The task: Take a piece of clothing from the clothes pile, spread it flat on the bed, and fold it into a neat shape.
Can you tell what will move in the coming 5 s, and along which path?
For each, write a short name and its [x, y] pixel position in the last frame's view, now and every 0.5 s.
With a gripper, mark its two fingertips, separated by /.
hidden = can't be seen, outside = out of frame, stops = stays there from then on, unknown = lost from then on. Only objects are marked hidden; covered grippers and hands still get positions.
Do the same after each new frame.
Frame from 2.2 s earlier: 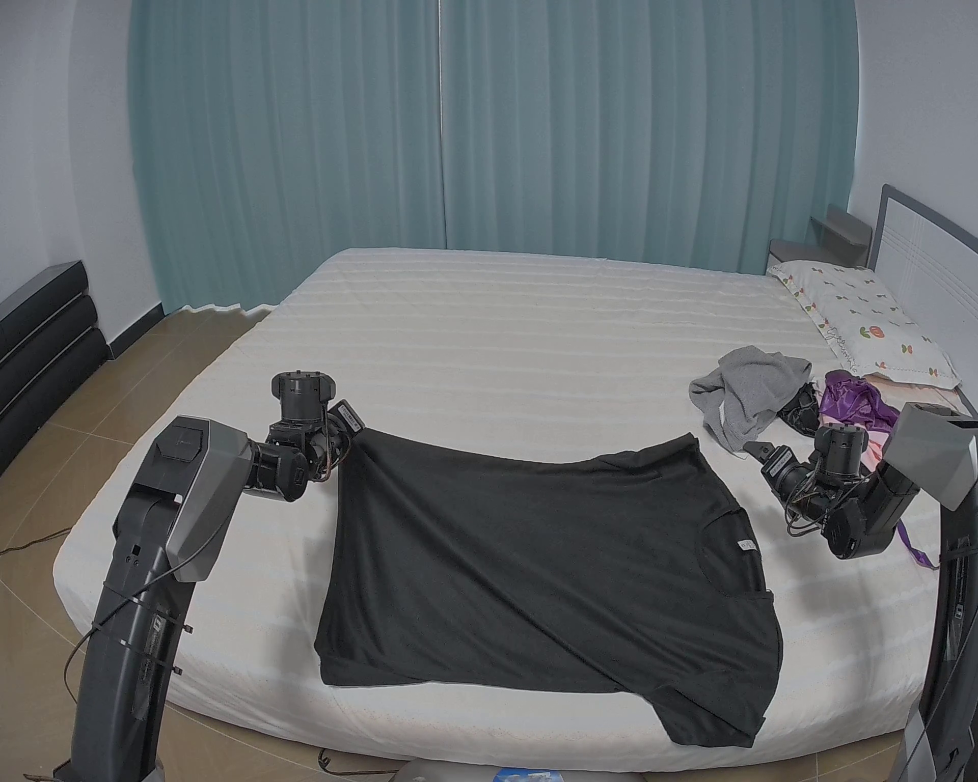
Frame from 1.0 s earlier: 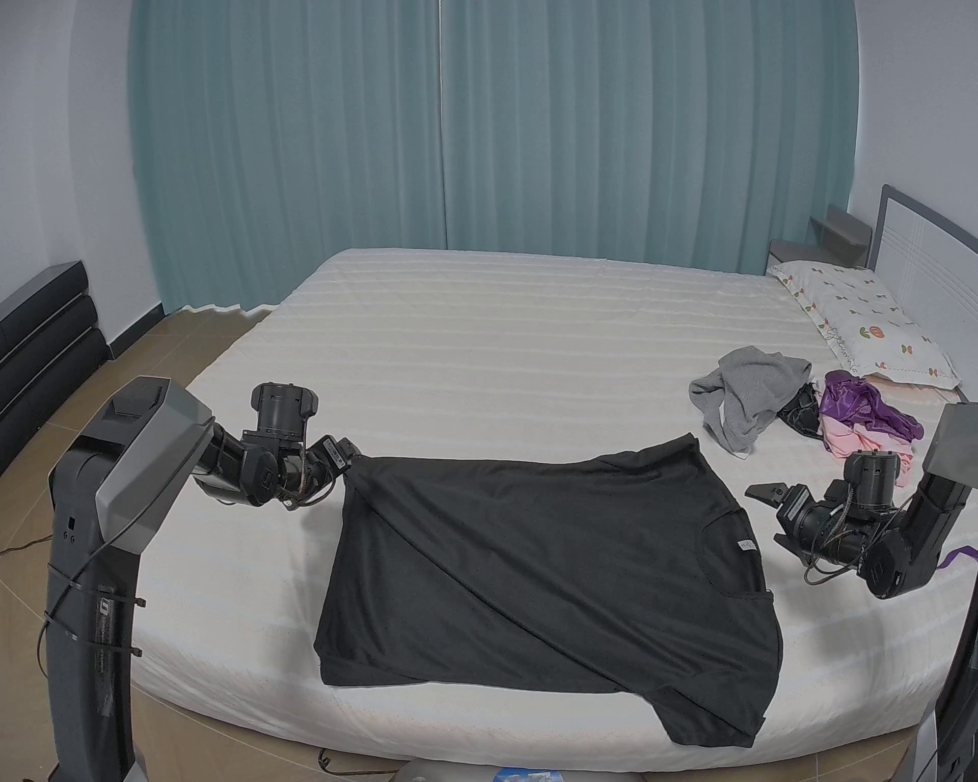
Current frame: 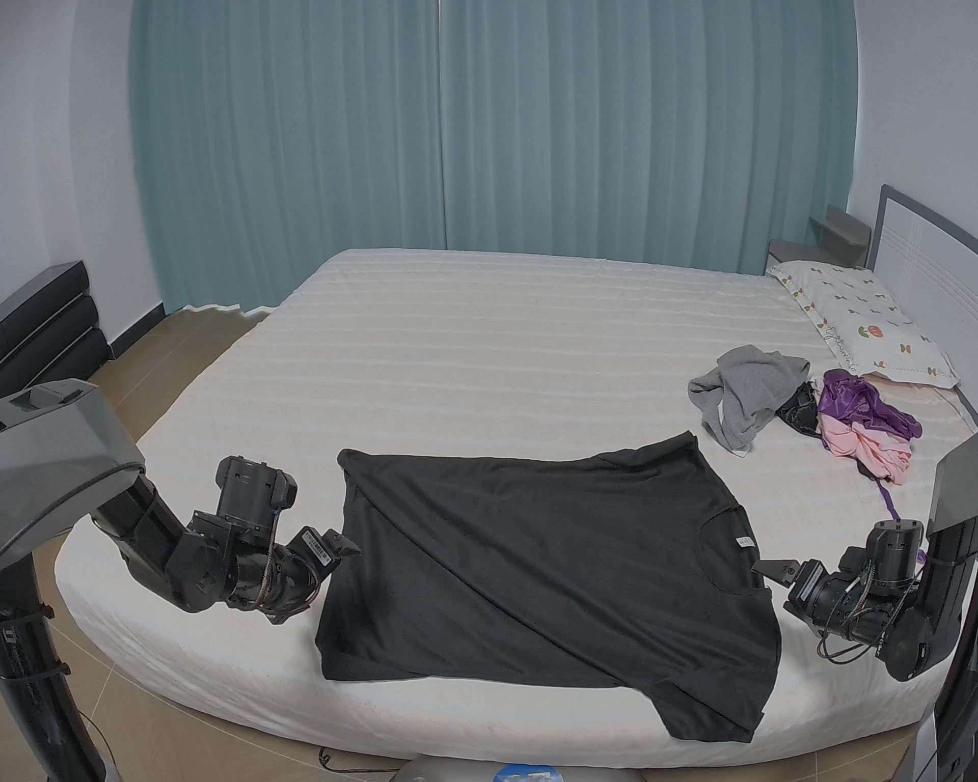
black T-shirt: [558, 577] [553, 544] [553, 539] [553, 539] [553, 539] [553, 539] [552, 538] stops
robot's left gripper: [305, 603]/[353, 553] [309, 613]/[358, 565] [312, 596]/[361, 552] [315, 596]/[364, 555] [321, 595]/[371, 555] [339, 598]/[345, 593] [324, 593]/[328, 590] [317, 556]/[320, 553] stops
robot's right gripper: [756, 567]/[786, 604] [751, 580]/[782, 617] [745, 586]/[776, 622] [744, 588]/[775, 624] [743, 590]/[774, 627] [746, 589]/[776, 627] [747, 586]/[778, 624] [740, 575]/[771, 611] [731, 585]/[765, 617] [760, 582]/[761, 584] [758, 544]/[762, 548]

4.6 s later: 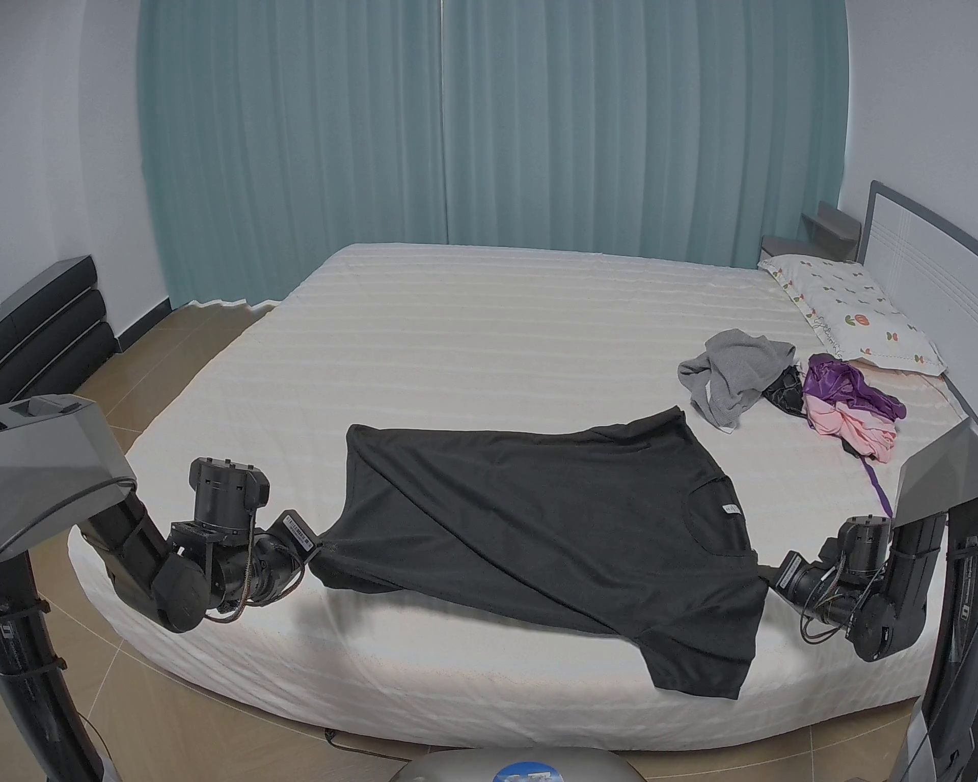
black T-shirt: [552, 530] [552, 530] [552, 530] [552, 530] [552, 530] [550, 521] [548, 510] [546, 517] [544, 530] [542, 543] [540, 555]
robot's left gripper: [310, 551]/[313, 549] [312, 553]/[315, 550] [313, 559]/[316, 556] [313, 560]/[316, 557] [313, 560]/[316, 558] [312, 546]/[315, 543] [293, 497]/[296, 494] [272, 530]/[275, 528] [268, 563]/[271, 561] [259, 597]/[262, 596] [283, 649]/[287, 647]
robot's right gripper: [762, 573]/[764, 575] [751, 536]/[764, 548] [736, 572]/[772, 594] [720, 608]/[760, 620] [724, 623]/[735, 626] [765, 600]/[766, 601] [782, 564]/[784, 565] [785, 589]/[786, 591] [777, 641]/[779, 642] [771, 658]/[773, 659] [756, 654]/[759, 654]

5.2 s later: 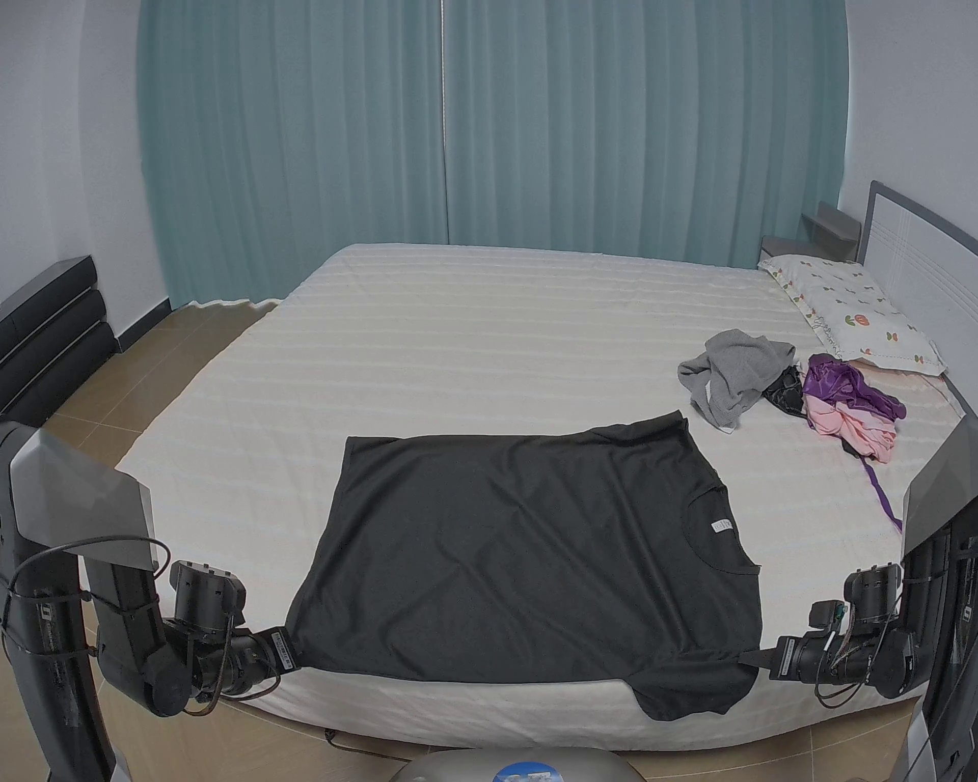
black T-shirt: [539, 561] [539, 562] [539, 562] [555, 572] [571, 581] [578, 591] stops
robot's left gripper: [284, 653]/[296, 650] [257, 647]/[313, 625] [254, 624]/[306, 595] [253, 624]/[303, 593] [260, 624]/[310, 591] [276, 592]/[323, 555] [314, 525]/[357, 482] [349, 461]/[389, 417] [360, 475]/[398, 432] [370, 488]/[402, 454] [373, 460]/[375, 458]
robot's right gripper: [743, 658]/[759, 661] [734, 596]/[765, 623] [730, 567]/[752, 608] [731, 566]/[753, 609] [730, 563]/[752, 606] [730, 563]/[751, 606] [728, 566]/[750, 610] [727, 566]/[747, 612] [724, 570]/[744, 616] [724, 568]/[743, 615] [720, 535]/[741, 581]

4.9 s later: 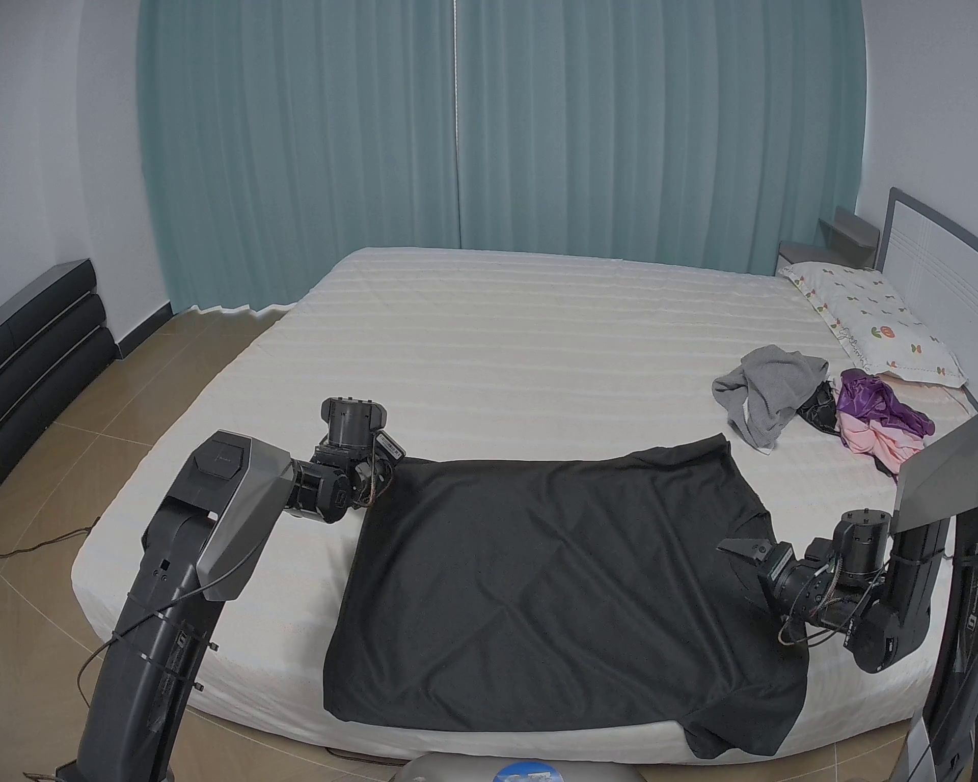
black T-shirt: [579, 597] [573, 594] [572, 590] [573, 591] [575, 587] [576, 574] [577, 562] [579, 554] [580, 548] [581, 554] [581, 563]
robot's left gripper: [379, 462]/[381, 460] [359, 452]/[361, 450] [355, 433]/[357, 431] [366, 432]/[368, 429] [367, 432]/[369, 430] [363, 430]/[365, 428] [361, 415]/[364, 413] [367, 411]/[369, 409] [363, 392]/[365, 390] [369, 424]/[372, 422] [354, 454]/[392, 423]
robot's right gripper: [722, 547]/[743, 593] [698, 487]/[726, 530] [709, 443]/[744, 475] [708, 445]/[745, 471] [723, 472]/[727, 475] [748, 434]/[750, 436] [756, 406]/[758, 408] [757, 404]/[759, 406] [758, 386]/[760, 388] [748, 426]/[750, 427] [722, 435]/[756, 461]

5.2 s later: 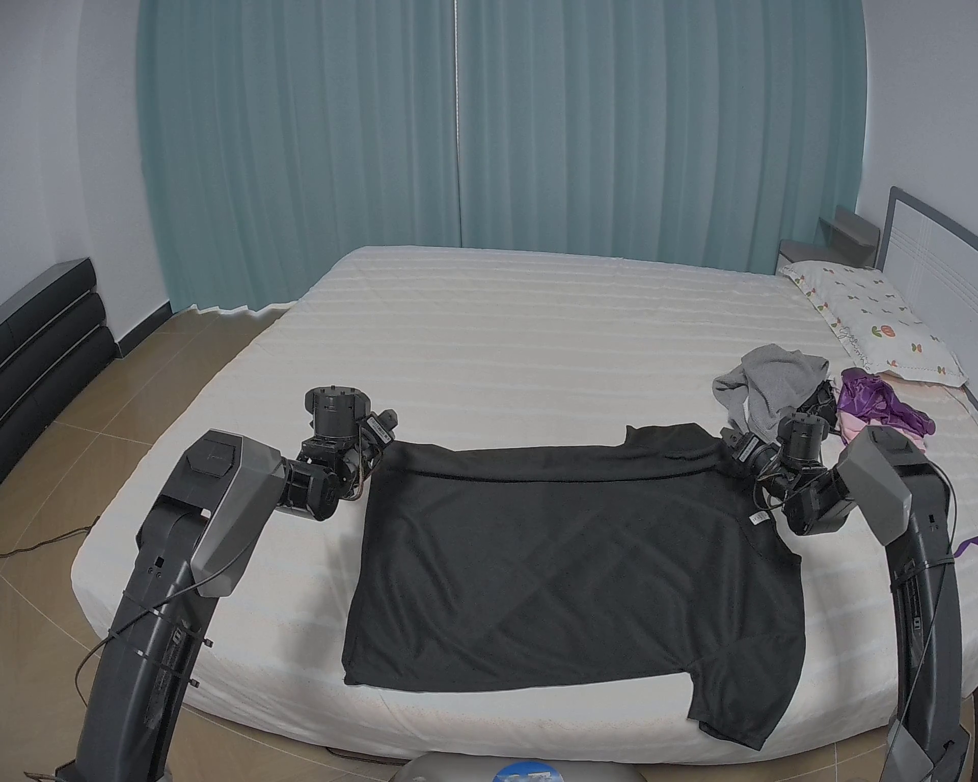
black T-shirt: [581, 565] [581, 565] [581, 565] [580, 561] [578, 545] [568, 530] [548, 534] [539, 536] stops
robot's left gripper: [347, 453]/[389, 416] [320, 475]/[364, 434] [299, 546]/[347, 498] [305, 621]/[354, 568] [306, 636]/[354, 584] [310, 632]/[355, 577] [309, 631]/[352, 574] [287, 625]/[331, 576] [287, 615]/[340, 583] [309, 620]/[365, 594] [300, 626]/[358, 603]
robot's right gripper: [727, 433]/[761, 461] [747, 460]/[780, 492] [767, 541]/[797, 579] [768, 582]/[794, 621] [766, 588]/[790, 630] [764, 587]/[789, 627] [763, 587]/[788, 628] stops

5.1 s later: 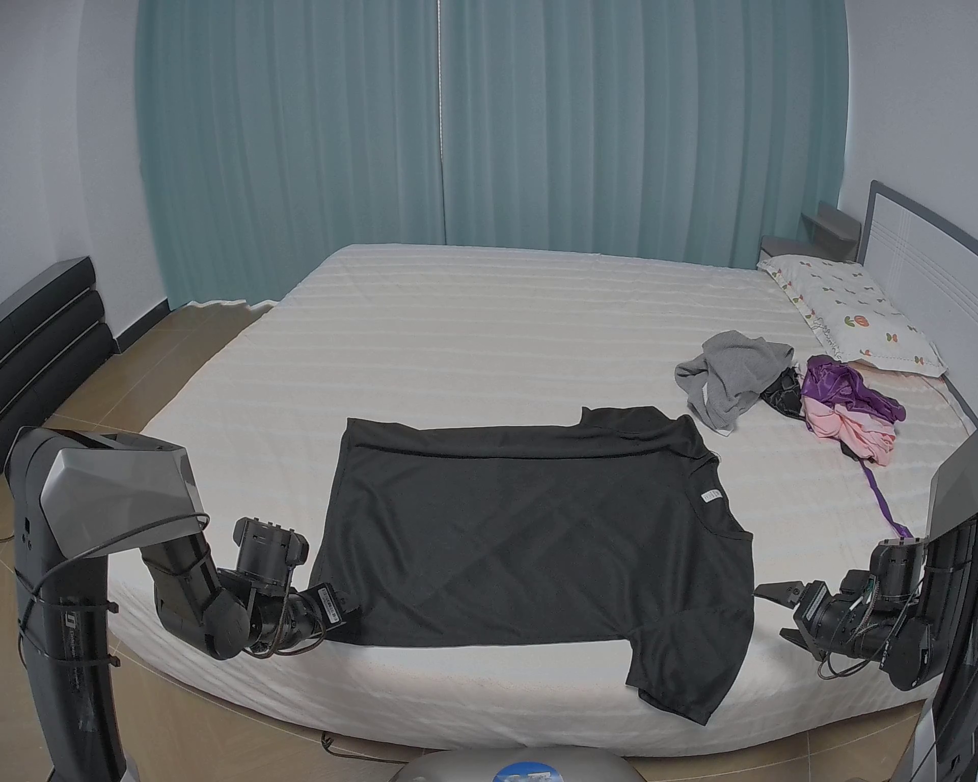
robot's left gripper: [303, 625]/[353, 605] [310, 608]/[314, 606] [305, 595]/[309, 592] [308, 605]/[311, 602] [308, 607]/[311, 604] [308, 607]/[311, 604] [308, 606]/[311, 603] [308, 605]/[311, 602] [308, 605]/[311, 603] [304, 611]/[308, 608] [297, 622]/[301, 620]
robot's right gripper: [758, 591]/[783, 631] [757, 593]/[783, 631] [725, 593]/[757, 624] [714, 595]/[750, 618] [732, 581]/[735, 582] [720, 563]/[747, 582] [721, 601]/[761, 616] [699, 627]/[742, 634] [731, 622]/[734, 623] [740, 646]/[742, 647] [747, 658]/[748, 659]

